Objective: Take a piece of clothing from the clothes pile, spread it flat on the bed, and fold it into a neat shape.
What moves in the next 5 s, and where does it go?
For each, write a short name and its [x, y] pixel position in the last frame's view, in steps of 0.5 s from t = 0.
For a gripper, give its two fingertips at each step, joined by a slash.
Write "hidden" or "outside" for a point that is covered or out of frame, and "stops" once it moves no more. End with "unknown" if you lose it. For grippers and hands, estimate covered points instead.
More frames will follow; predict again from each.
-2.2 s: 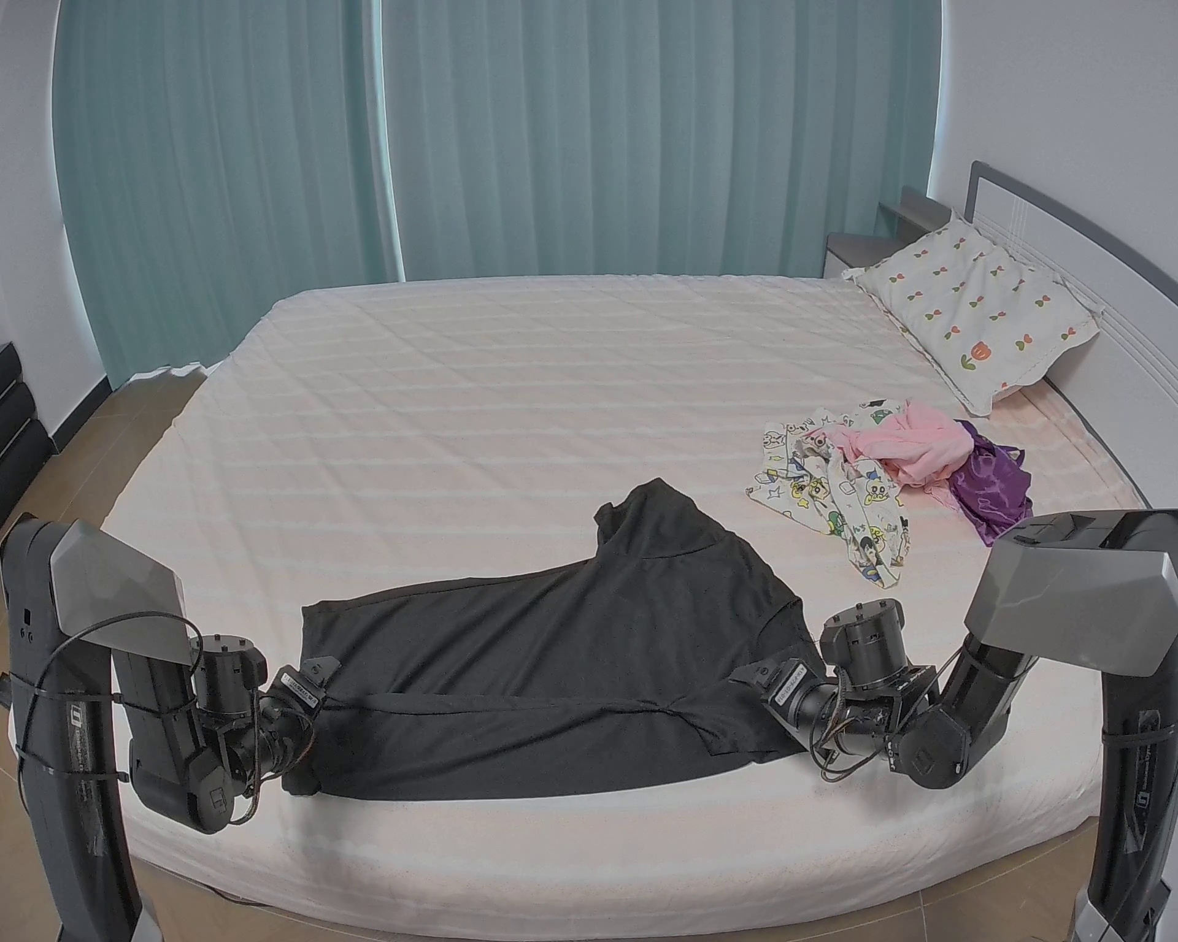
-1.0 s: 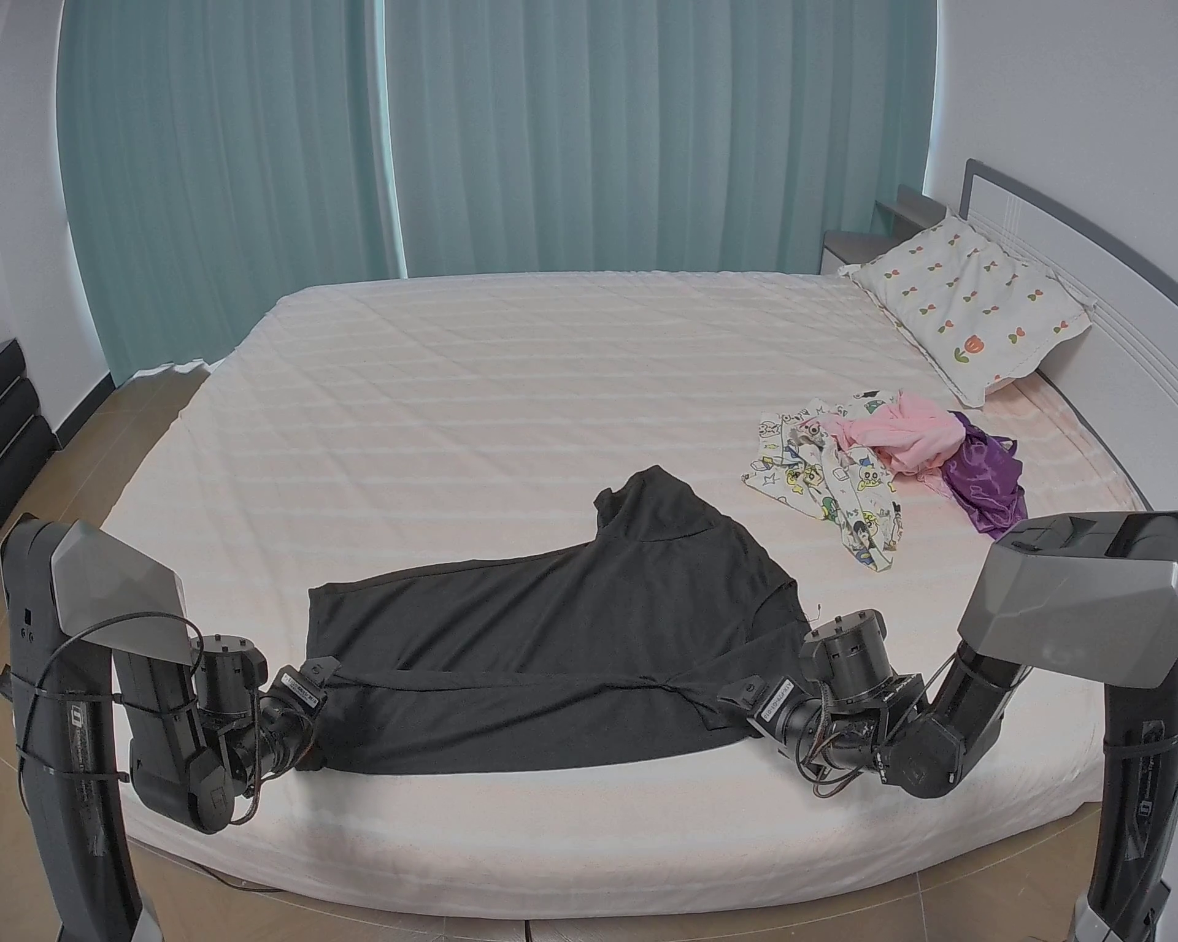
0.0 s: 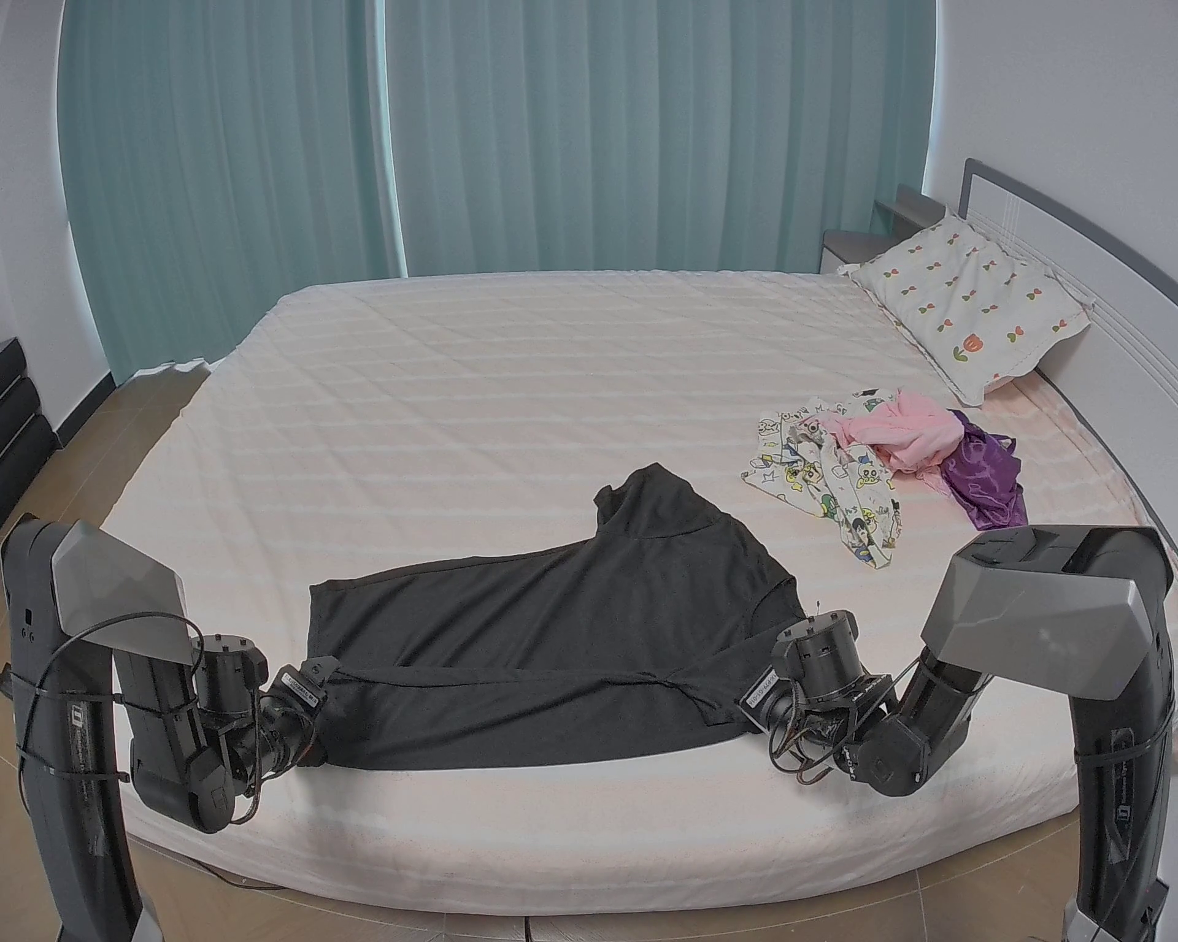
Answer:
robot's right gripper: [747, 694]/[760, 708] [756, 701]/[762, 707] [730, 662]/[783, 716] [757, 686]/[761, 690] [758, 667]/[761, 671] [769, 638]/[772, 642] [760, 644]/[819, 694] [759, 622]/[815, 663] [756, 622]/[812, 652] [787, 626]/[790, 627] [798, 601]/[801, 603]

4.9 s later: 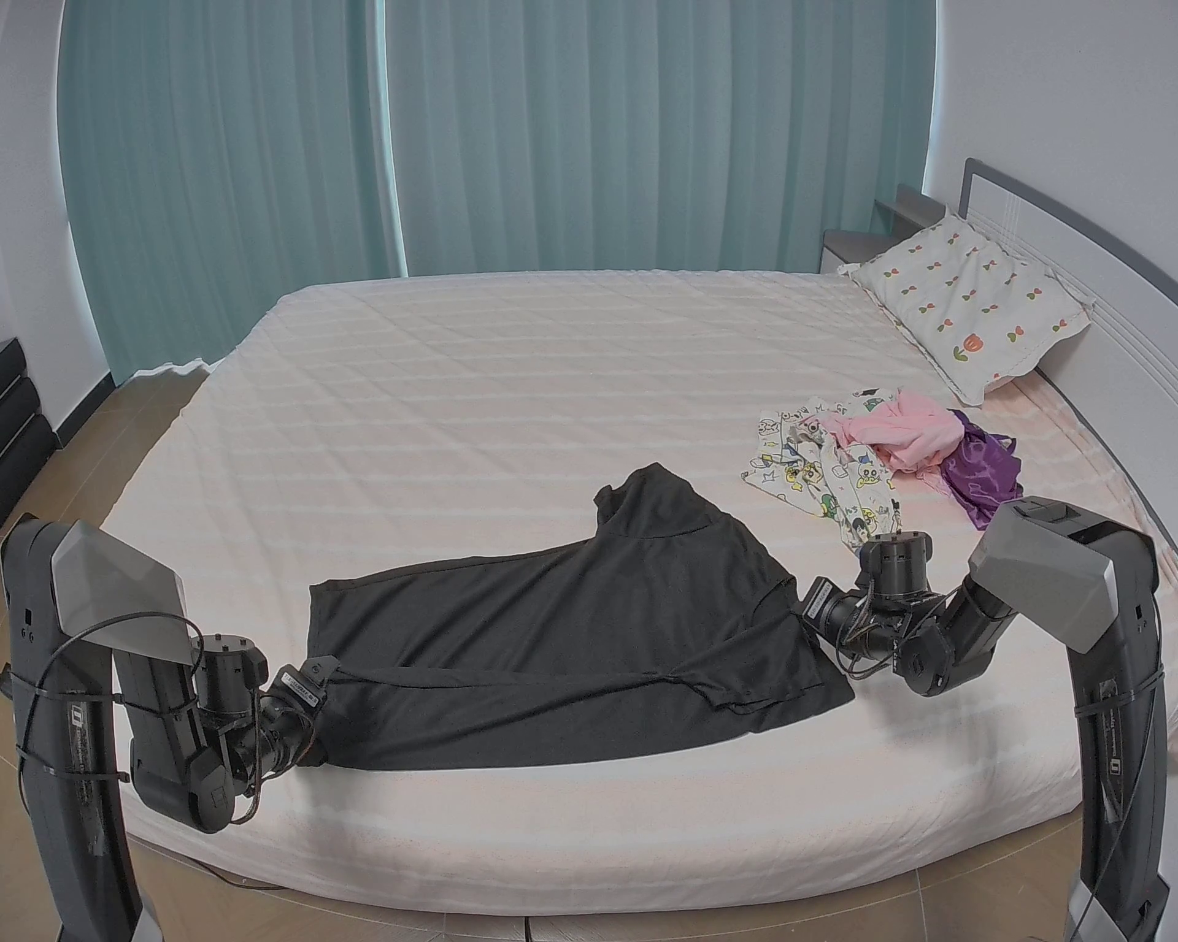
robot's left gripper: [297, 723]/[333, 663] [290, 704]/[324, 643] [306, 683]/[354, 635] [324, 671]/[345, 650] [311, 660]/[314, 657] [309, 665]/[336, 634] [314, 679]/[361, 630] [319, 668]/[322, 665] [298, 663]/[301, 660] [297, 661]/[300, 658] [284, 687]/[323, 640]
robot's right gripper: [798, 606]/[801, 609] [797, 600]/[800, 602] [792, 599]/[795, 601] [790, 603]/[793, 605] [799, 578]/[802, 580] [796, 589]/[798, 591] [790, 594]/[792, 595] [793, 585]/[795, 587] [795, 575]/[798, 577] [797, 573]/[800, 574] [777, 570]/[812, 595]

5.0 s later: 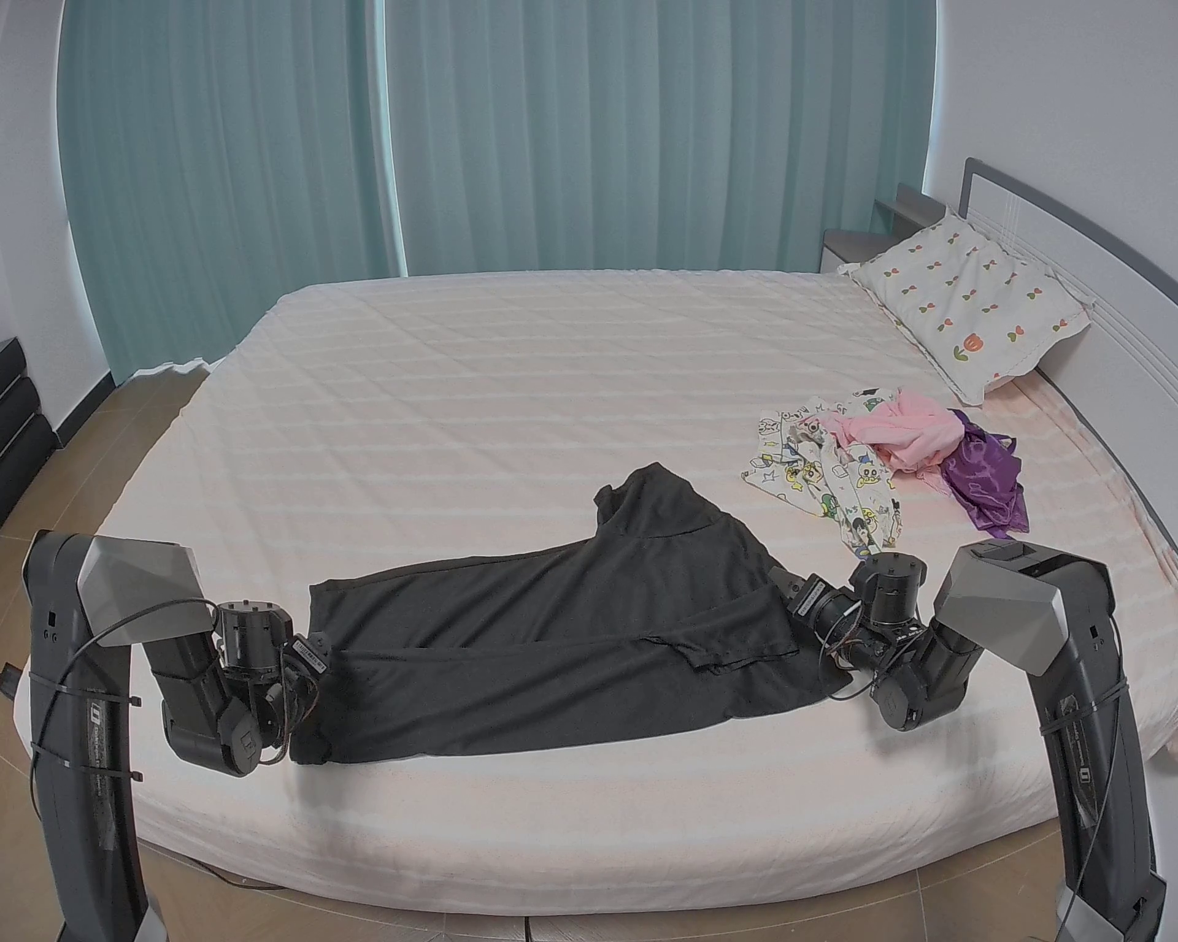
black T-shirt: [583, 637] [583, 637] [583, 648] [583, 659] [583, 659] [579, 662] [573, 665] [572, 676] [572, 688] [572, 700] [572, 703]
robot's left gripper: [284, 687]/[323, 640] [268, 685]/[310, 630] [262, 683]/[302, 627] [274, 758]/[335, 734] [292, 764]/[300, 762] [282, 791]/[286, 791] [270, 808]/[275, 808] [237, 766]/[301, 752] [233, 719]/[290, 689] [237, 702]/[288, 662] [265, 660]/[316, 621]
robot's right gripper: [777, 570]/[812, 595] [807, 560]/[848, 600] [816, 563]/[856, 605] [816, 566]/[856, 607] [816, 567]/[856, 608] [816, 567]/[856, 608] [816, 567]/[855, 609] [815, 568]/[855, 609] stops

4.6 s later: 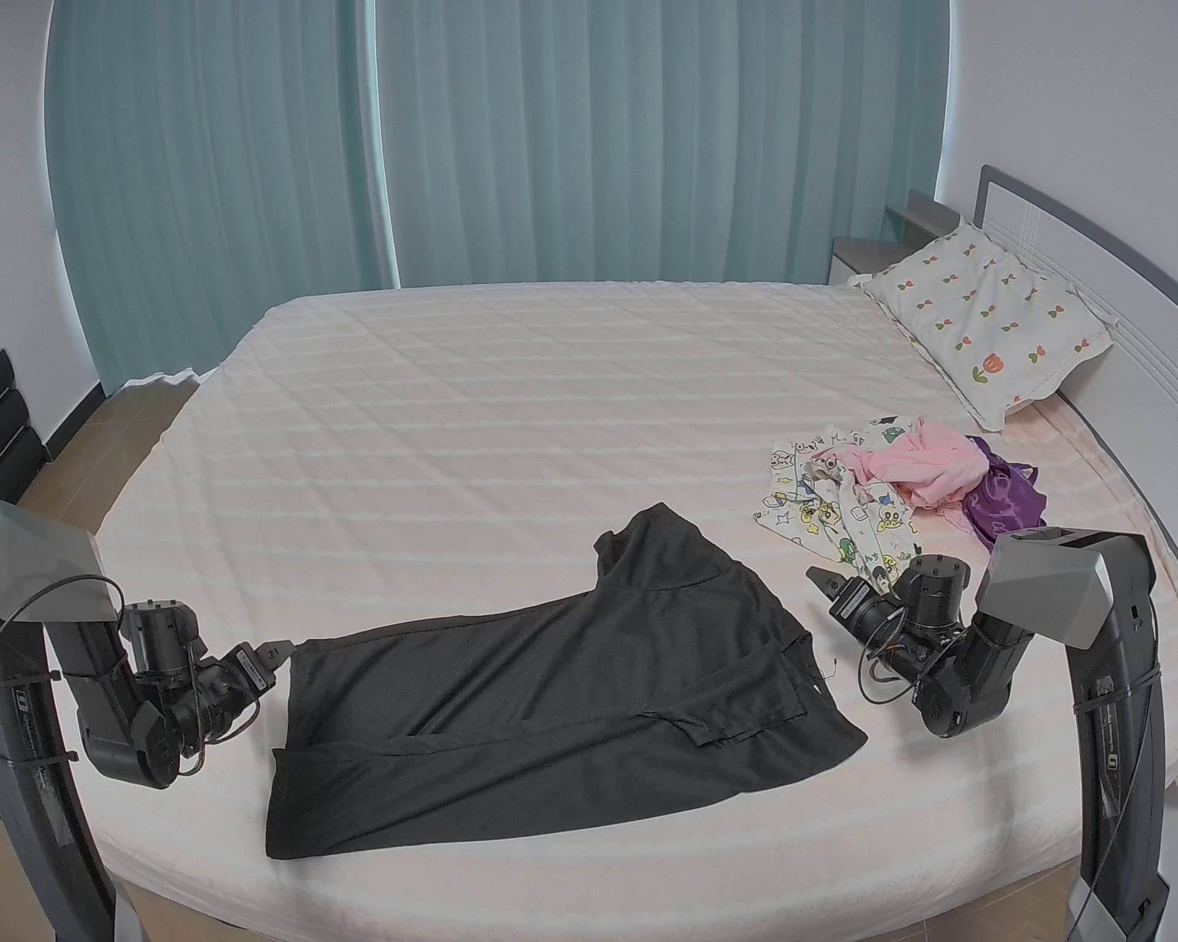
black T-shirt: [572, 703] [572, 703] [572, 702] [571, 701] [571, 701] [571, 701] [571, 701] [571, 659] stops
robot's left gripper: [239, 688]/[290, 648] [271, 654]/[322, 616] [299, 656]/[324, 638] [302, 638]/[306, 635] [299, 640]/[302, 637] [289, 638]/[311, 611] [251, 631]/[284, 573] [262, 705]/[297, 645] stops
robot's right gripper: [813, 571]/[853, 611] [809, 575]/[850, 615] [779, 570]/[824, 606] [738, 538]/[795, 557] [720, 554]/[778, 569] [782, 590]/[838, 618] [809, 671]/[861, 720] [799, 691]/[848, 741] [771, 678]/[823, 721] [765, 650]/[813, 692] [796, 685]/[800, 689]

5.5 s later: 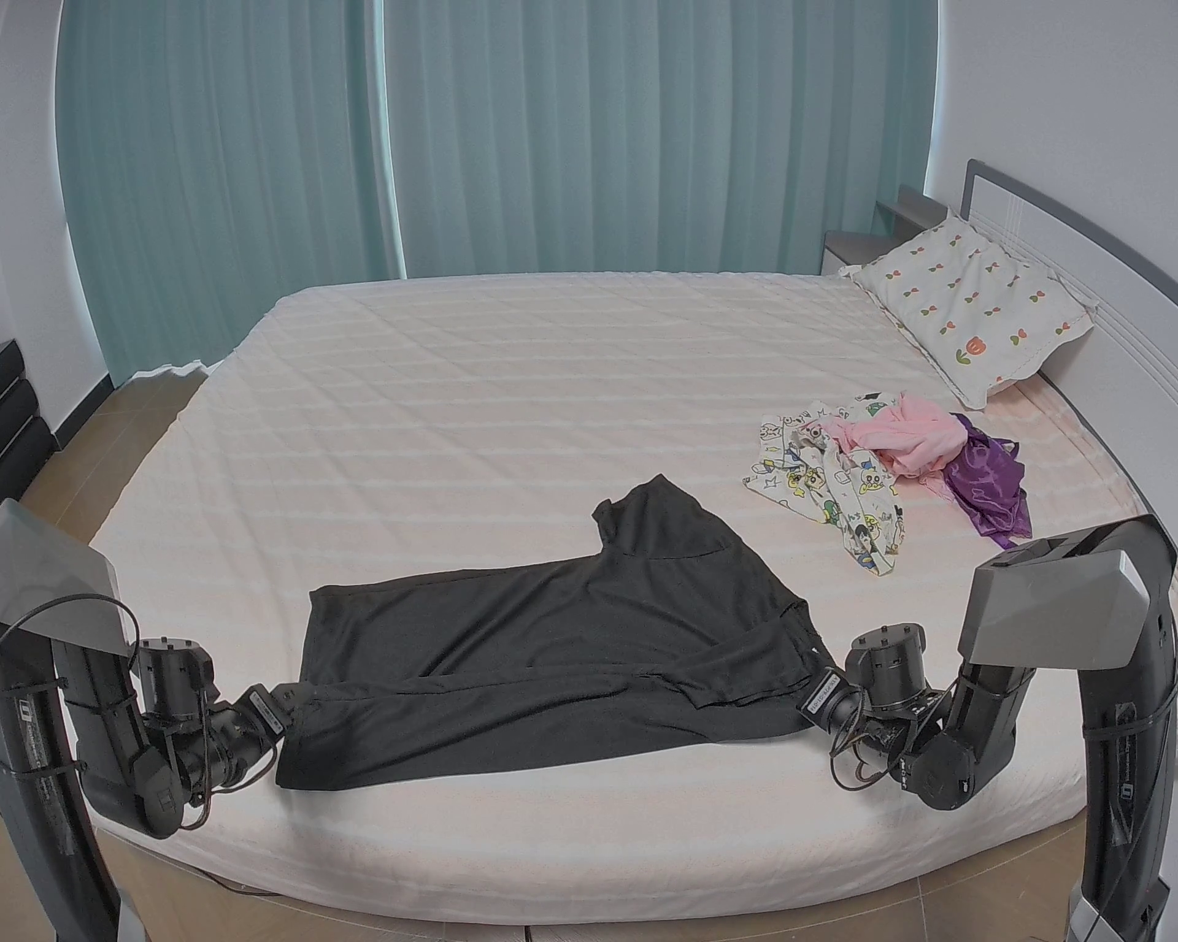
black T-shirt: [576, 653] [579, 656] [581, 658] [586, 670] [589, 696] stops
robot's left gripper: [261, 735]/[309, 688] [280, 799]/[344, 769] [281, 792]/[335, 767] [285, 770]/[289, 768] [271, 786]/[275, 784] [229, 794]/[299, 774] [248, 726]/[309, 698] [282, 692]/[339, 665] [280, 706]/[337, 680] stops
robot's right gripper: [814, 694]/[818, 698] [822, 706]/[826, 709] [821, 706]/[825, 708] [830, 723]/[834, 726] [831, 766]/[838, 770] [836, 736]/[897, 768] [824, 706]/[882, 729] [781, 697]/[835, 713] [771, 703]/[825, 713] [758, 707]/[798, 712] [789, 689]/[792, 689]

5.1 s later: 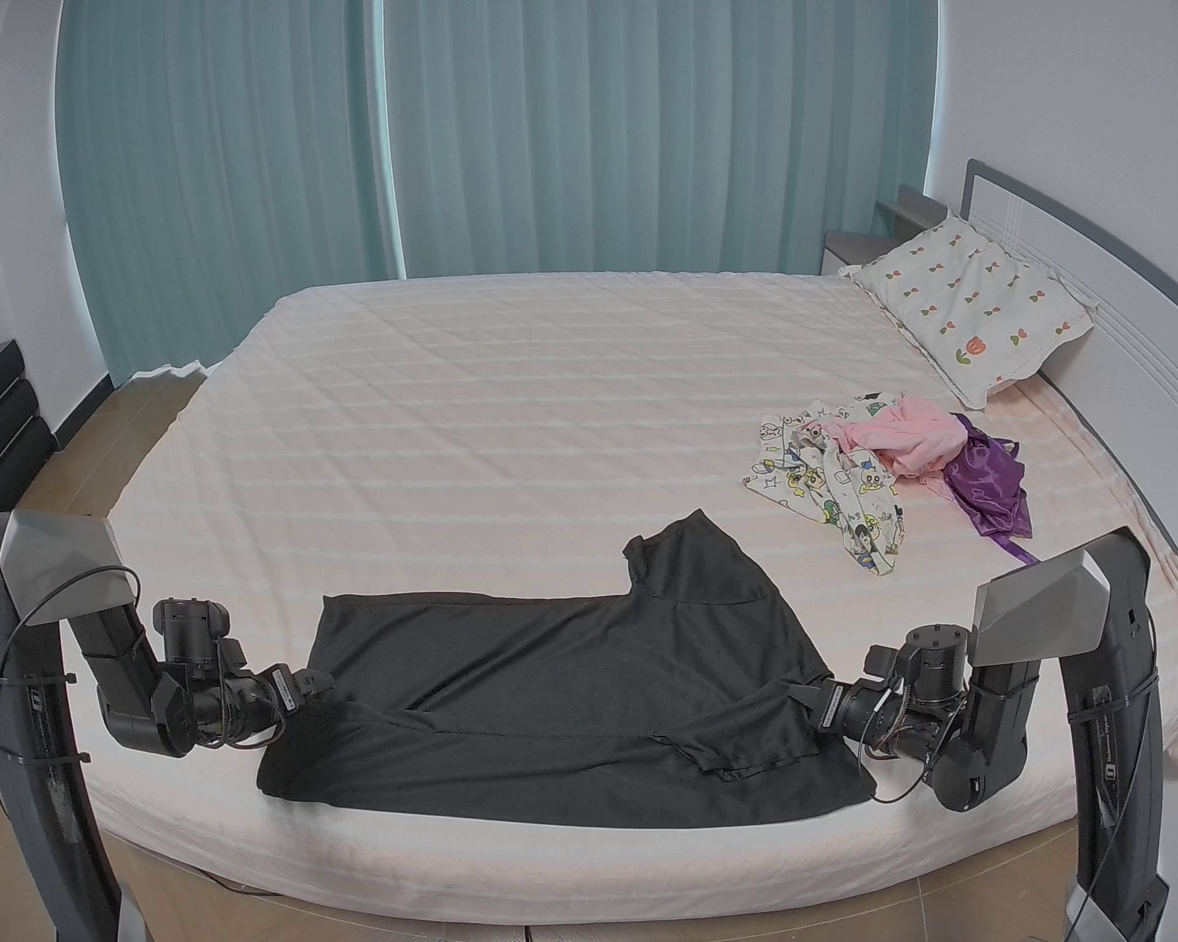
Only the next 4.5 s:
black T-shirt: [589, 699] [589, 699] [589, 699] [589, 698] [589, 697] [593, 697] [599, 696] [606, 695] [650, 701] [650, 745]
robot's left gripper: [275, 711]/[330, 682] [283, 696]/[334, 658] [302, 697]/[308, 695] [280, 682]/[284, 680] [278, 693]/[293, 685] [249, 688]/[303, 655] [239, 680]/[289, 643] [235, 679]/[285, 641] [237, 679]/[287, 642] [251, 684]/[303, 649]
robot's right gripper: [794, 686]/[796, 687] [800, 683]/[803, 683] [796, 687]/[799, 688] [797, 686]/[800, 686] [791, 687]/[805, 690] [794, 667]/[840, 692] [809, 662]/[851, 697] [818, 651]/[859, 687] [831, 632]/[872, 669] [835, 623]/[876, 660]

